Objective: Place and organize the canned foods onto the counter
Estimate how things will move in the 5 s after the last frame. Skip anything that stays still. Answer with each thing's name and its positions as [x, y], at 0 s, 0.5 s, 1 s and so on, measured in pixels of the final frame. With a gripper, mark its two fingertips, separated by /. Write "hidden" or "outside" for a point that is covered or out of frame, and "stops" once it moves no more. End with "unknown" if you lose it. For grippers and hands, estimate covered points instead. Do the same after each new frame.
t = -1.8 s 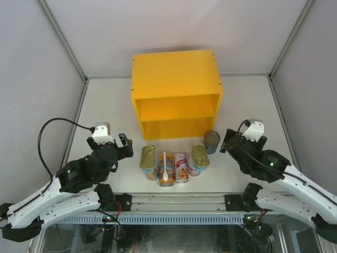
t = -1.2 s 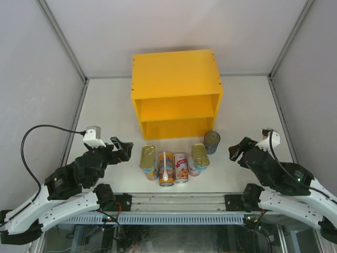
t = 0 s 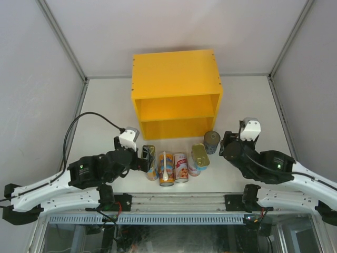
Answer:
dark cylindrical can: [212, 142] [212, 142] [212, 142] [212, 142] [211, 142] [211, 143] [214, 144] [219, 138] [219, 118] [218, 99] [215, 83]
robot's left gripper: [135, 150]/[153, 156] [131, 149]/[149, 155] [129, 146]/[148, 150] [127, 144]/[147, 149] [126, 142]/[145, 147] [124, 142]/[144, 146] [121, 141]/[140, 145] [121, 141]/[140, 145] [120, 140]/[139, 144] [119, 140]/[139, 144] [116, 139]/[135, 143]
robot's right gripper: [221, 142]/[237, 142] [216, 135]/[237, 137] [206, 136]/[226, 137] [204, 136]/[222, 136] [203, 137]/[221, 137] [204, 140]/[219, 139] [207, 143]/[222, 143] [214, 142]/[230, 142] [219, 119]/[237, 119] [219, 91]/[239, 90] [207, 73]/[228, 71]

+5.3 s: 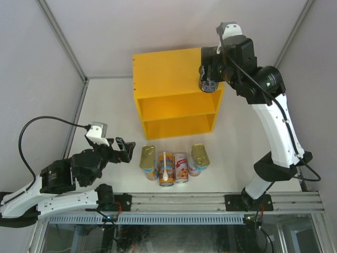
dark cylindrical can: [210, 76] [207, 68] [203, 63] [203, 61] [203, 61] [203, 61] [203, 61] [202, 57] [201, 52] [201, 49] [200, 47]
robot's left gripper: [115, 139]/[134, 142] [115, 137]/[134, 140] [116, 138]/[136, 141] [116, 137]/[136, 140] [117, 134]/[137, 137] [120, 125]/[141, 128] [131, 118]/[150, 122] [130, 113]/[149, 115] [131, 108]/[148, 110] [129, 108]/[146, 109] [126, 108]/[143, 109]
robot's right gripper: [203, 69]/[223, 66] [200, 60]/[220, 58] [196, 53]/[215, 51] [196, 51]/[215, 49] [198, 49]/[219, 47] [199, 59]/[220, 56] [205, 66]/[219, 64] [203, 63]/[214, 61] [201, 58]/[211, 57] [199, 53]/[209, 52] [198, 53]/[209, 52]

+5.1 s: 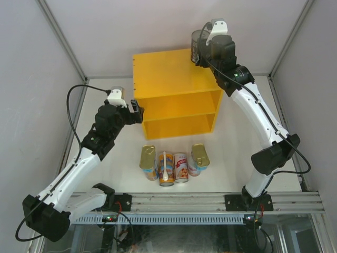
robot's left gripper: [126, 108]/[142, 108] [126, 108]/[142, 108] [126, 108]/[142, 108] [128, 109]/[141, 108] [126, 111]/[141, 109] [124, 114]/[140, 112] [125, 116]/[141, 115] [126, 116]/[142, 115] [126, 115]/[142, 113] stops
robot's right gripper: [198, 53]/[209, 52] [197, 53]/[208, 51] [199, 59]/[211, 57] [206, 80]/[218, 78] [201, 118]/[215, 114] [193, 146]/[212, 139] [191, 159]/[210, 152] [193, 159]/[210, 154] [194, 160]/[206, 157] [195, 161]/[206, 157] [195, 159]/[207, 154]

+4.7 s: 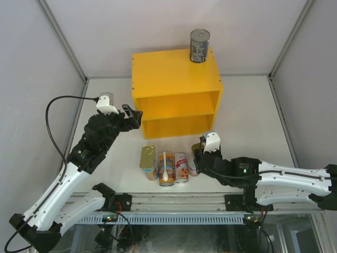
blue rectangular tin with gold lid: [200, 155] [200, 150] [204, 130] [212, 97] [214, 77] [212, 72] stops
robot's right gripper: [195, 160]/[207, 156] [196, 157]/[207, 153] [195, 138]/[208, 133] [208, 97]/[222, 94] [210, 78]/[223, 75] [206, 75]/[219, 71] stops

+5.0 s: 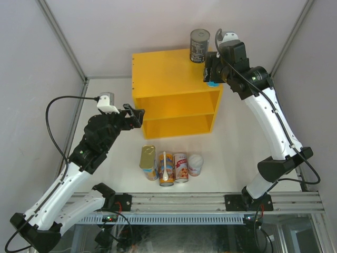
robot's left gripper: [127, 111]/[143, 110] [127, 111]/[143, 110] [126, 116]/[143, 115] [124, 128]/[140, 130] [126, 140]/[141, 145] [127, 145]/[142, 149] [111, 143]/[127, 141] [103, 144]/[120, 140] stops
robot's right gripper: [206, 73]/[220, 73] [205, 71]/[221, 71] [207, 69]/[227, 68] [205, 80]/[232, 73] [203, 91]/[227, 84] [174, 134]/[195, 125] [136, 157]/[157, 149] [127, 161]/[151, 156] [133, 160]/[156, 157] [137, 158]/[159, 157] [139, 160]/[159, 158]

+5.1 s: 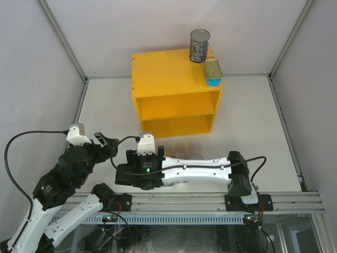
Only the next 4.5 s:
blue rectangular tin with gold lid: hidden hidden hidden hidden hidden hidden [160, 134] [179, 103] [197, 80] [198, 76]
robot's left gripper: [101, 145]/[117, 140] [101, 145]/[116, 139] [100, 145]/[116, 139] [100, 145]/[115, 138] [99, 145]/[114, 139] [99, 146]/[114, 139] [100, 144]/[115, 138] [103, 141]/[118, 135] [107, 135]/[122, 129] [109, 133]/[124, 127]
robot's right gripper: [139, 161]/[159, 159] [143, 164]/[156, 162] [146, 167]/[158, 162] [145, 170]/[156, 164] [143, 170]/[155, 163] [145, 166]/[157, 159] [153, 144]/[167, 138] [175, 105]/[190, 102] [188, 89]/[202, 86] [190, 85]/[204, 82]

